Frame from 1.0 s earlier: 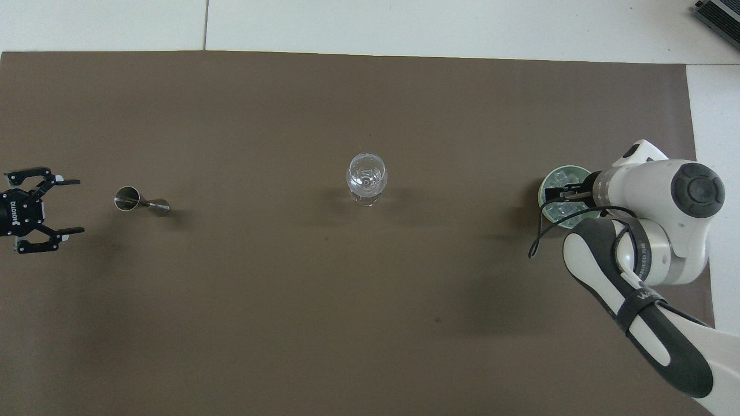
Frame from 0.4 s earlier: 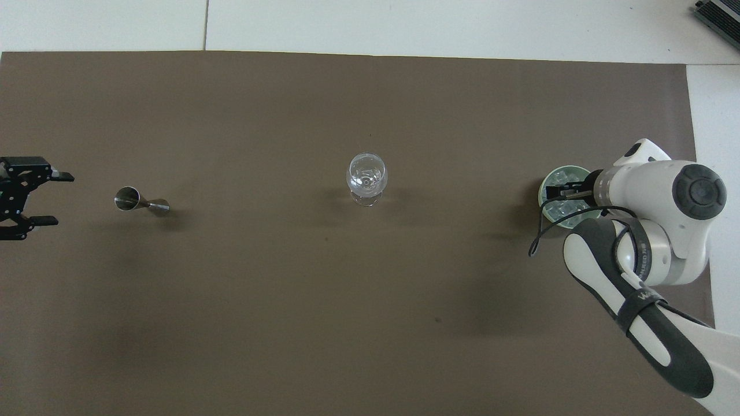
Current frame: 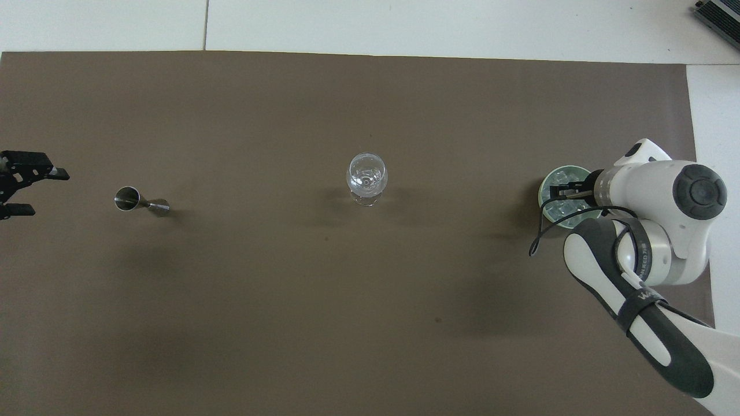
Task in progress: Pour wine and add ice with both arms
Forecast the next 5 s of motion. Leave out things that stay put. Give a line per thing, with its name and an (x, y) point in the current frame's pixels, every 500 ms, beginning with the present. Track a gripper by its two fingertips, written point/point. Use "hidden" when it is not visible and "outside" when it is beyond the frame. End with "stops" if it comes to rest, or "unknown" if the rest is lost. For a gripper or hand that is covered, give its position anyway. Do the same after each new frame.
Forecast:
clear ice cube: (557, 194) (557, 194) (558, 193) (560, 186) (560, 173) (550, 164) (501, 140) (430, 124) (378, 131) (363, 161) (362, 170)
robot's left gripper: (63, 175)/(31, 208) (31, 172)/outside (38, 169)/outside (52, 179)/outside (65, 198)/outside (64, 204)/outside (62, 204)/outside (71, 206)/(3, 208) stops
robot's right gripper: (583, 186)/(554, 189) (580, 187)/(556, 189) (574, 187)/(561, 188) (578, 176)/(565, 177) (578, 164)/(563, 164) (571, 156)/(555, 156) (518, 137)/(503, 133) (444, 120)/(431, 111) (386, 132)/(373, 122) (377, 162)/(365, 153) (378, 171)/(365, 163)

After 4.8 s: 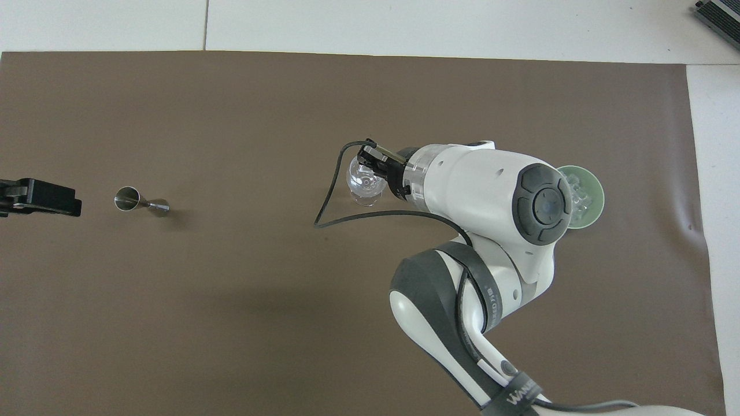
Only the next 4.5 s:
robot's right gripper: (378, 168)/(366, 160) (378, 172)/(365, 162) (385, 176)/(360, 159) (404, 177)/(366, 149) (500, 188)/(455, 165) (596, 194)/(543, 181) (654, 192)/(593, 179) (702, 190)/(635, 180) (690, 196)/(625, 186) (688, 196)/(623, 187)

